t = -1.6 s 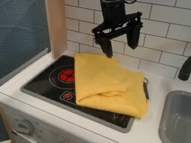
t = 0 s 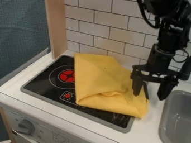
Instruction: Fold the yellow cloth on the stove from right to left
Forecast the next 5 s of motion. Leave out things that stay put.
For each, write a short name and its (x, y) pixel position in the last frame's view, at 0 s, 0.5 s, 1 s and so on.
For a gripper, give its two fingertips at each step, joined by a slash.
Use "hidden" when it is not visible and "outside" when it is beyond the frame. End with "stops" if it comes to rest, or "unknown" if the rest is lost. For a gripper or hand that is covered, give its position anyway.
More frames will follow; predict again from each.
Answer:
yellow cloth: (109, 86) (109, 86) (111, 86) (112, 86) (110, 84) (104, 83) (102, 82) stops
black robot gripper: (136, 95)/(161, 99) (140, 105)/(160, 110) (147, 106)/(156, 109) (148, 104)/(154, 106) (142, 91)/(148, 92) (126, 79)/(131, 80) (109, 84)/(114, 84) (94, 88)/(101, 88) (90, 88)/(104, 89) (84, 84)/(106, 86) (80, 74)/(107, 76)

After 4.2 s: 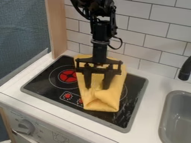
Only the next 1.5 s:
black robot gripper: (88, 88)/(105, 89) (81, 81)/(106, 83) (80, 68)/(108, 71) (80, 65)/(108, 68)

